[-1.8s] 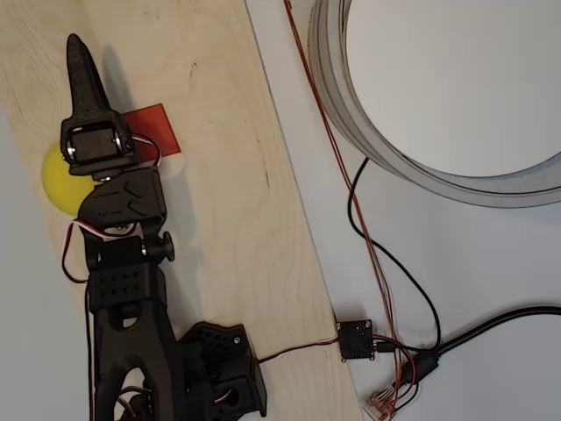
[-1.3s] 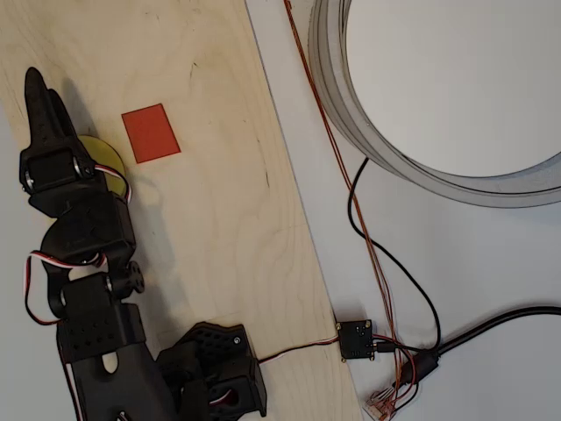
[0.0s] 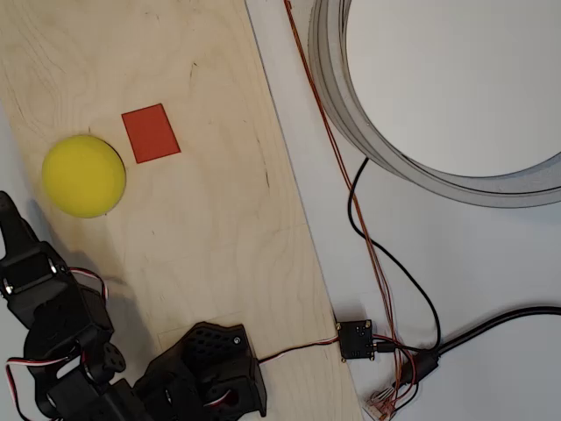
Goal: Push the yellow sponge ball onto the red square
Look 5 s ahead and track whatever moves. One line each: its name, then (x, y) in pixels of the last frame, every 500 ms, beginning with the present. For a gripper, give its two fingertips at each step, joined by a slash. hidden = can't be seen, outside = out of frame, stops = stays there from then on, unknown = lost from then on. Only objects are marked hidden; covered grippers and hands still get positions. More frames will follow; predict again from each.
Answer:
yellow sponge ball: (84, 175) (84, 175) (84, 175) (84, 175) (84, 175) (86, 172) (103, 159) (118, 148) (140, 137) (156, 131) (160, 130)
black robot gripper: (0, 191)/(4, 193) (10, 180)/(14, 184) (20, 168)/(23, 171) (18, 155)/(22, 159) (30, 143)/(33, 146) (35, 139)/(39, 142) (56, 123)/(59, 128) (75, 112)/(78, 116) (100, 100)/(103, 104) (117, 92)/(120, 96) (122, 91)/(124, 95)

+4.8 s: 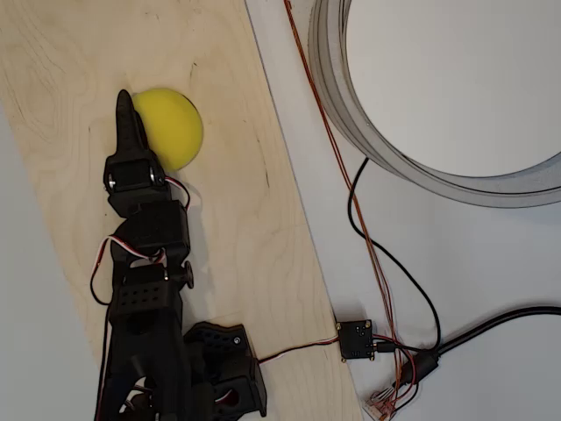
yellow sponge ball: (161, 129) (157, 131) (155, 132) (156, 132) (156, 132) (155, 133) (152, 133) (151, 134) (148, 135) (144, 136) (143, 136)
black robot gripper: (124, 90)/(125, 94) (120, 93)/(122, 97) (127, 92)/(129, 97) (149, 89)/(152, 93) (171, 86)/(173, 90) (184, 84)/(185, 89) (187, 84)/(188, 89) (184, 84)/(185, 89) (174, 84)/(175, 89) (168, 84)/(168, 89) (164, 83)/(166, 88)

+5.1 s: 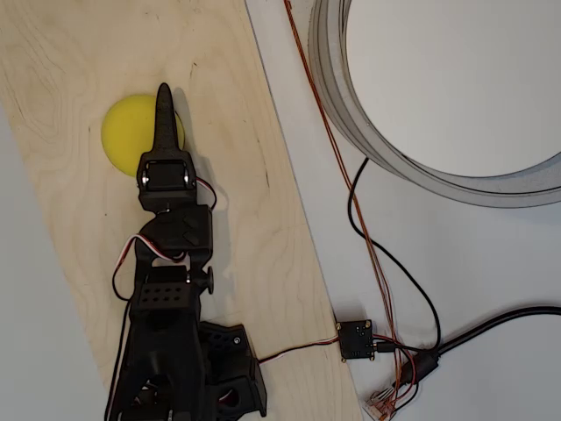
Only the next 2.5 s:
black robot gripper: (164, 83)/(166, 88) (107, 97)/(118, 103) (62, 138)/(85, 125) (55, 139)/(76, 126) (57, 132)/(73, 123) (58, 127)/(71, 121)

